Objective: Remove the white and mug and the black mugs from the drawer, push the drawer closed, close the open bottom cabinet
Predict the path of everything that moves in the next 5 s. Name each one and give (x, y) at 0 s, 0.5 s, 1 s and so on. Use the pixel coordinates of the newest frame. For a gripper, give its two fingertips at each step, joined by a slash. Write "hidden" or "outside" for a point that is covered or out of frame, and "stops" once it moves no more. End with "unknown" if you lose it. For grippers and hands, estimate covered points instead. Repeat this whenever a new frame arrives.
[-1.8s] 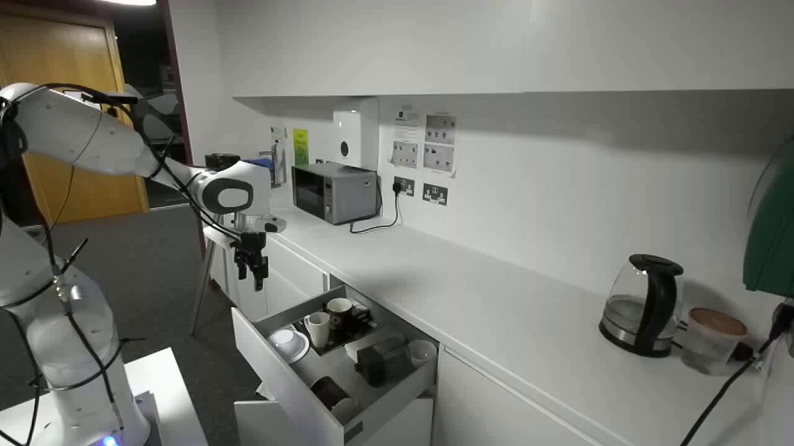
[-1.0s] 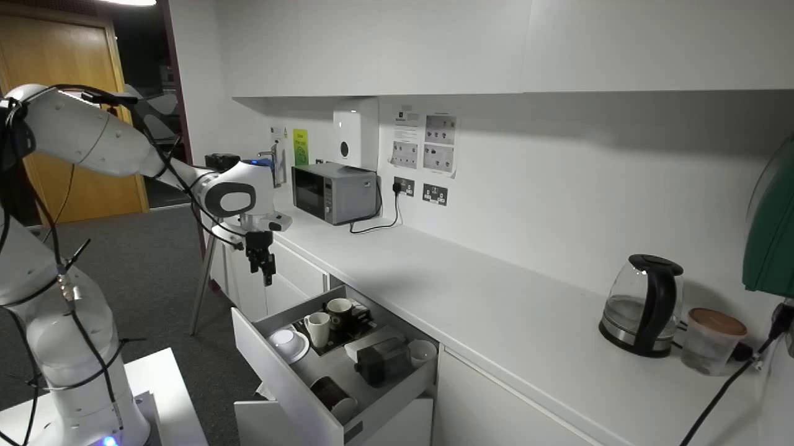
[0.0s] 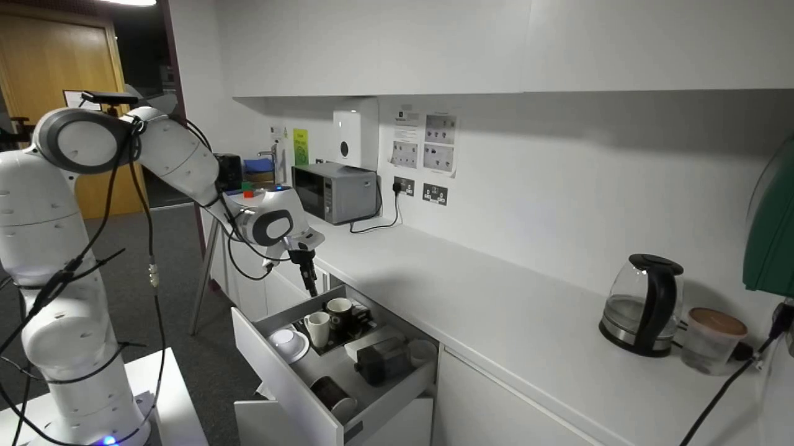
gripper: (316, 295)/(315, 280) (322, 298)/(322, 284) (322, 301)/(321, 287) (326, 309)/(327, 295) (323, 319)/(325, 303) (323, 319)/(325, 303) (323, 319)/(325, 303) (323, 323)/(326, 307) (321, 332)/(324, 316) (320, 335)/(321, 320) (327, 339)/(325, 324)

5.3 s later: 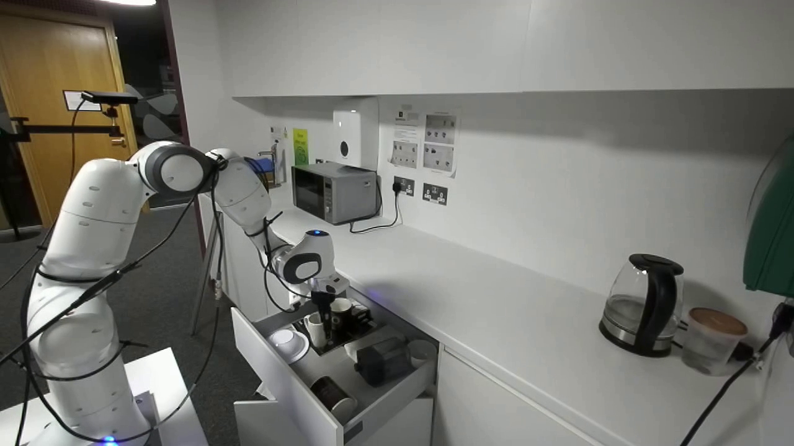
white mug: (318, 328) (320, 328) (323, 328) (325, 328) (323, 325) (320, 319) (320, 309) (322, 292) (327, 276) (332, 259) (336, 253)
gripper: (329, 338)/(326, 323) (331, 336)/(327, 323) (331, 331)/(330, 329) (331, 329)/(331, 328) (329, 326)/(328, 324) (325, 320)/(324, 319) (327, 308)/(326, 307) (322, 288)/(322, 287) (324, 268)/(323, 267) (334, 254)/(334, 253) (343, 247)/(342, 246)

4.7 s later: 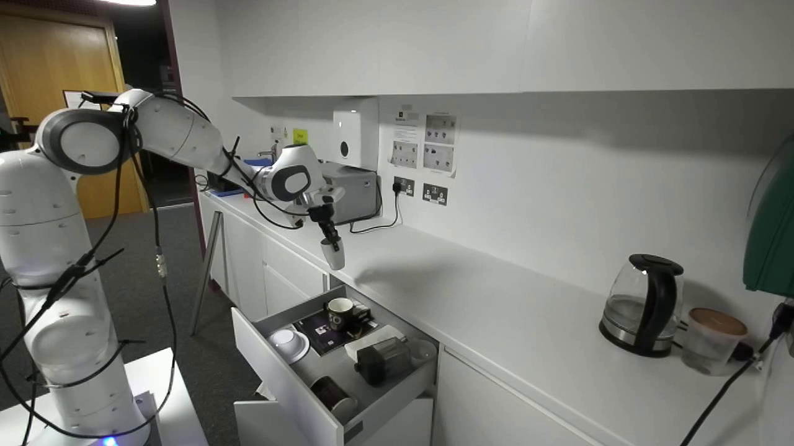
white mug: (334, 254) (336, 252) (339, 250) (339, 251) (338, 252) (338, 252) (341, 249) (345, 245) (348, 239) (351, 239) (354, 247)
gripper: (338, 251)/(337, 250) (344, 247)/(343, 246) (344, 247)/(343, 246) (344, 247)/(343, 246) (343, 249)/(343, 249) (343, 250)/(342, 250) (345, 246)/(344, 245) (350, 242)/(350, 241) (353, 236)/(353, 235) (357, 235)/(356, 235) (362, 244)/(361, 243)

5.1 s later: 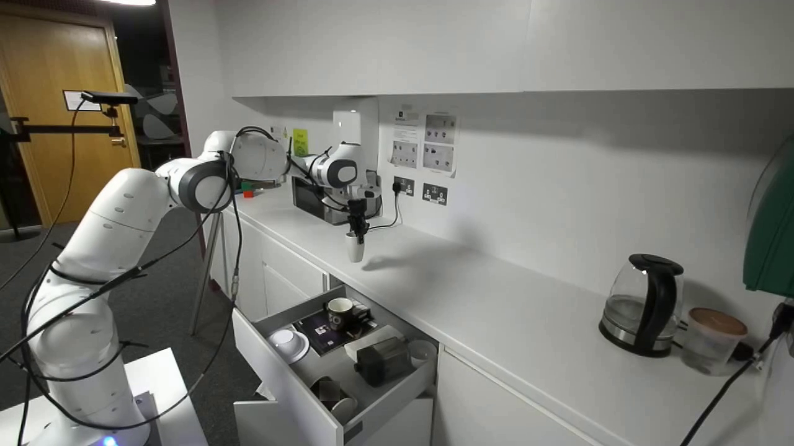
gripper: (362, 245)/(361, 244) (363, 250)/(362, 250) (364, 254)/(363, 254) (364, 256)/(362, 255) (368, 256)/(360, 250) (370, 250)/(360, 241) (363, 250)/(353, 240) (347, 257)/(340, 244) (326, 281)/(320, 267) (313, 291)/(309, 277) (313, 292)/(309, 278)

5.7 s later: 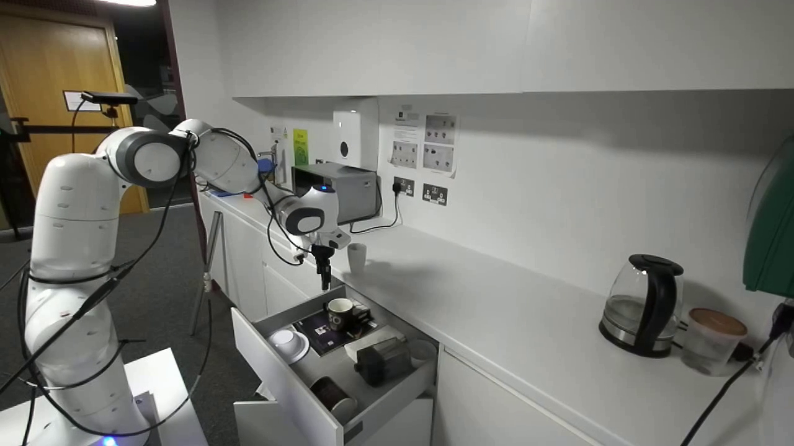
gripper: (326, 289)/(321, 274) (334, 292)/(329, 277) (342, 298)/(337, 283) (347, 307)/(343, 292) (348, 313)/(343, 298) (346, 317)/(342, 301) (341, 317)/(341, 299) (341, 322)/(344, 304) (340, 322)/(347, 303) (335, 321)/(342, 303) (329, 320)/(336, 302)

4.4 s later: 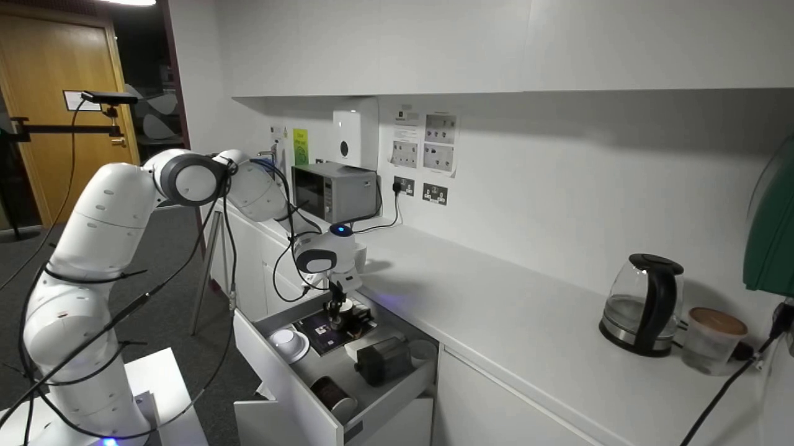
black patterned mug: (341, 313) (341, 313) (341, 313) (341, 313) (341, 313) (341, 313) (341, 313) (341, 314) (340, 314) (334, 313) (323, 308)
gripper: (336, 321)/(343, 303) (330, 320)/(337, 303) (328, 320)/(335, 302) (333, 319)/(339, 302) (338, 316)/(343, 299) (339, 322)/(344, 305) (339, 324)/(344, 311) (342, 320)/(342, 317) (342, 321)/(342, 319) (335, 320)/(335, 319) (323, 317)/(323, 315)

